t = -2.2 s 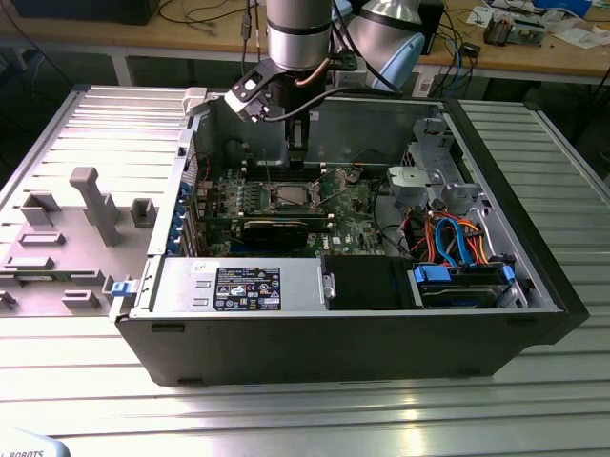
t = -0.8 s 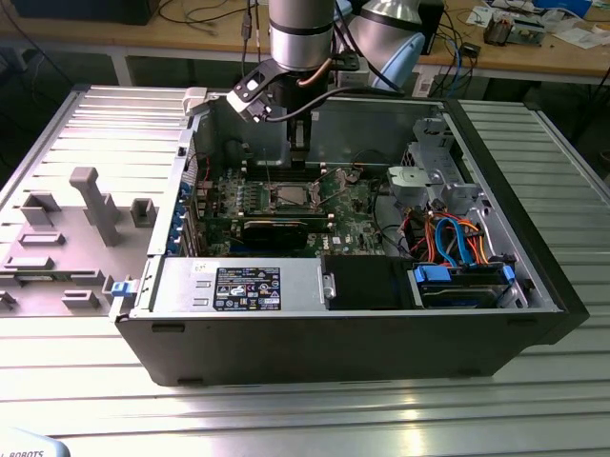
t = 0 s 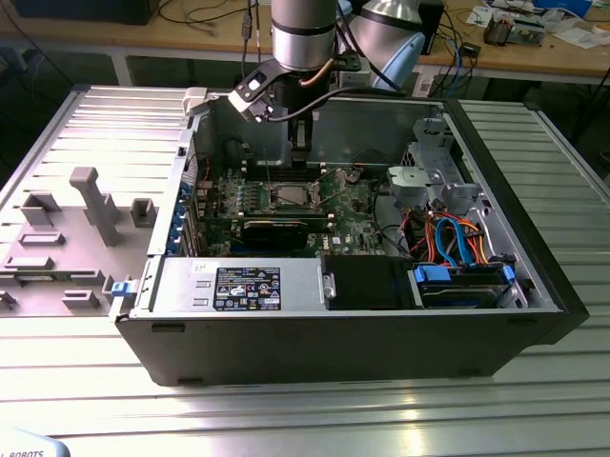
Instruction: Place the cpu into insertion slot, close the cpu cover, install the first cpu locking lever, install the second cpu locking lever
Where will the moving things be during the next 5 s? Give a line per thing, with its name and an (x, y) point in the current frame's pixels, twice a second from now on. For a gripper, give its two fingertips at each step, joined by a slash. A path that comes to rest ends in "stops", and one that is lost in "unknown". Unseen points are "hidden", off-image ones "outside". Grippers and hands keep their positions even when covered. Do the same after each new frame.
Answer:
gripper: (297, 180)/(297, 179) (299, 180)/(299, 179) (306, 180)/(306, 180) (306, 180)/(306, 180) (306, 180)/(306, 180) (307, 180)/(307, 180) (312, 180)/(312, 180) (316, 180)/(316, 180) stops

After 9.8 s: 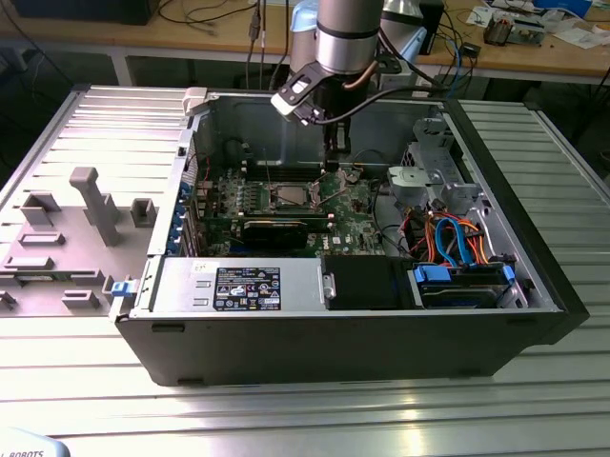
gripper: (330, 181)/(330, 181) (332, 182)/(332, 182) (333, 182)/(333, 182) (333, 182)/(333, 182) (333, 182)/(333, 182) (337, 183)/(337, 182) (343, 184)/(343, 184) (348, 184)/(348, 184) stops

